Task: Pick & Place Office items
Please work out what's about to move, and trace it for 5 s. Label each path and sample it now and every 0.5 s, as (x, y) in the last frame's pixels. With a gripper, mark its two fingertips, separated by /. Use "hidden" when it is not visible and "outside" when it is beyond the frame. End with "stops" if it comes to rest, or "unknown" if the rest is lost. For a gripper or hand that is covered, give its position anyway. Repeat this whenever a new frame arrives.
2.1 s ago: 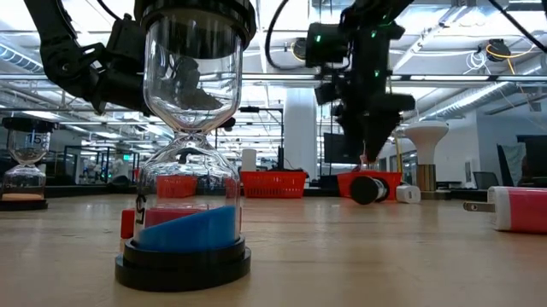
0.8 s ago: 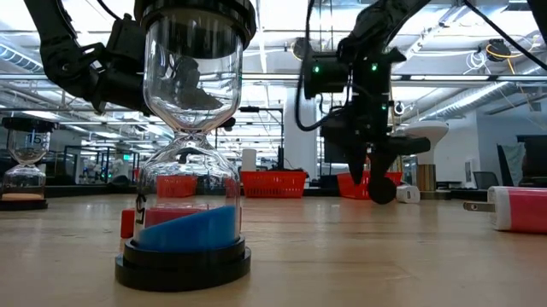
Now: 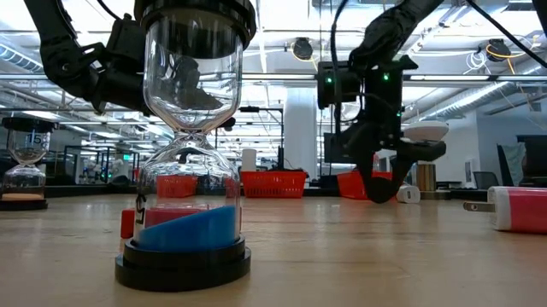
small hourglass with white sand: (379, 189) (376, 188) (323, 162) (322, 172) (324, 174) (324, 174) (324, 174) (324, 174) (324, 174) (326, 174) (346, 146)
robot's right gripper: (396, 195)/(372, 189) (383, 197)/(364, 189) (311, 145)/(309, 144) (312, 147)/(319, 153) (318, 129)/(330, 139) (318, 107)/(324, 112) (325, 128)/(331, 131) (315, 135)/(328, 138) (315, 152)/(326, 153) (321, 157)/(328, 157) (339, 124)/(346, 123)

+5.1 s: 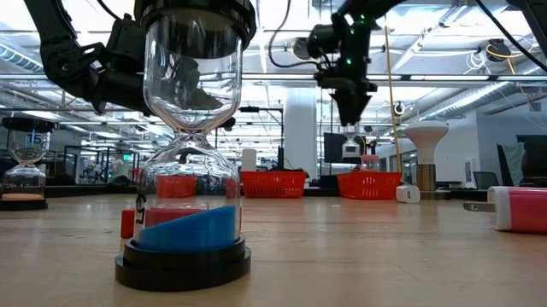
small hourglass with white sand: (350, 141) (351, 152) (351, 163) (351, 174) stops
robot's left gripper: (236, 122)/(237, 121) (236, 122)/(237, 121) (236, 122)/(237, 121) (236, 122)/(237, 121) (236, 122)/(237, 121) (236, 122)/(237, 121) (236, 122)/(237, 121) (236, 122)/(237, 121) (238, 120)/(239, 117) (262, 111)/(262, 111) (253, 110)/(253, 110)
robot's right gripper: (344, 127)/(352, 126) (342, 137)/(348, 136) (344, 145)/(349, 144) (347, 160)/(353, 158) (341, 162)/(347, 159) (341, 162)/(349, 157) (335, 123)/(341, 122) (333, 115)/(334, 116) (347, 112)/(347, 112) stops

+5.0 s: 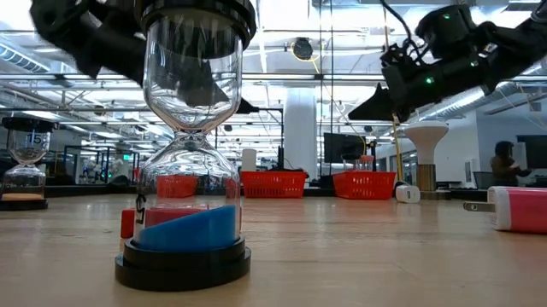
white USB charger: (408, 194) (408, 194) (408, 194) (408, 194) (408, 194) (376, 180) (323, 156) (297, 138) (267, 143) (223, 160) (180, 177)
robot's left gripper: (253, 110)/(253, 110) (257, 137)/(257, 137) (267, 101)/(267, 101) (264, 107)/(265, 106) (273, 115)/(273, 114) (272, 119)/(273, 119) (271, 130)/(272, 126) (273, 153)/(288, 127) (292, 136)/(305, 116) (292, 131)/(301, 117) (181, 179)/(191, 177)
robot's right gripper: (347, 115)/(348, 115) (395, 157)/(397, 157) (398, 158)/(415, 161) (395, 162)/(414, 167) (400, 195)/(424, 196) (391, 194)/(401, 194) (314, 154)/(317, 153) (294, 144)/(296, 141) (290, 131)/(291, 127) (287, 124)/(290, 122) (292, 138)/(296, 134)

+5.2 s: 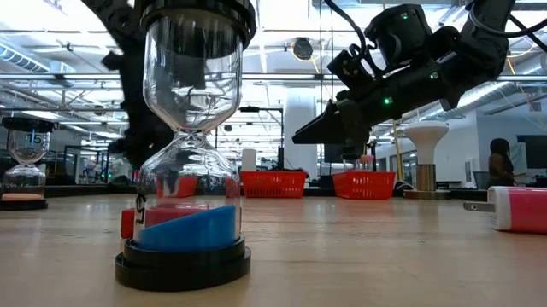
white USB charger: (162, 184) (155, 194) (156, 194) (157, 194) (158, 188) (159, 157) (160, 162) hidden hidden hidden hidden
robot's left gripper: (157, 194)/(166, 193) (134, 203)/(148, 201) (140, 180)/(161, 177) (147, 175)/(153, 176) (140, 187)/(142, 191) (156, 164)/(160, 165) (151, 156)/(160, 155) (149, 177)/(158, 177) (149, 183)/(159, 184) (155, 175)/(167, 176) (202, 147)/(205, 146)

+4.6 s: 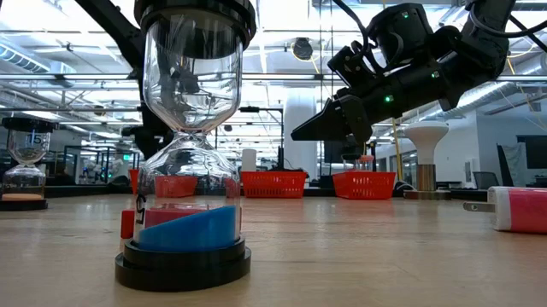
robot's left gripper: (156, 171)/(168, 173) (216, 138)/(216, 137) (240, 118)/(240, 118) (244, 137)/(244, 137) (231, 129)/(231, 129) (142, 34)/(142, 34) outside outside outside outside (141, 97)/(156, 86)
robot's right gripper: (291, 136)/(293, 133) (293, 139)/(294, 137) (303, 147)/(303, 147) (318, 124)/(318, 124) (318, 122)/(318, 122) (317, 141)/(317, 141) (308, 126)/(308, 126) (302, 110)/(302, 110) (302, 109)/(302, 109) (301, 113)/(301, 113) (307, 119)/(307, 119)

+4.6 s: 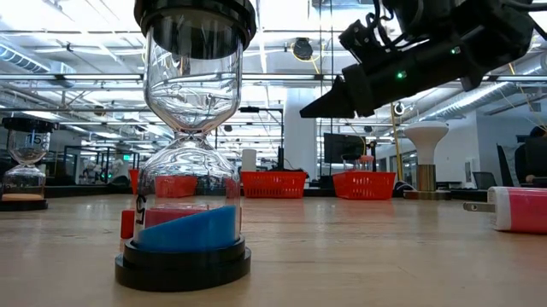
small teal object: hidden hidden (267, 120) (285, 120) (280, 114) (280, 112) (280, 110) (281, 106) (284, 104) (284, 125) (287, 169)
robot's left gripper: outside (184, 101)/(196, 91) (292, 144)/(299, 139) (297, 131)/(297, 122) (286, 119)/(283, 110) (287, 115)/(283, 105) (287, 117)/(285, 107) (286, 115)/(282, 101) (236, 119)/(240, 114) (232, 125)/(233, 124) (232, 130)/(232, 130)
robot's right gripper: (301, 113)/(301, 113) (315, 120)/(315, 120) (344, 109)/(344, 109) (328, 104)/(328, 105) (296, 74)/(295, 95) (282, 90)/(288, 111) (270, 86)/(275, 106) (271, 83)/(274, 94) (271, 87)/(278, 94) (273, 121)/(282, 125) (277, 167)/(288, 170)

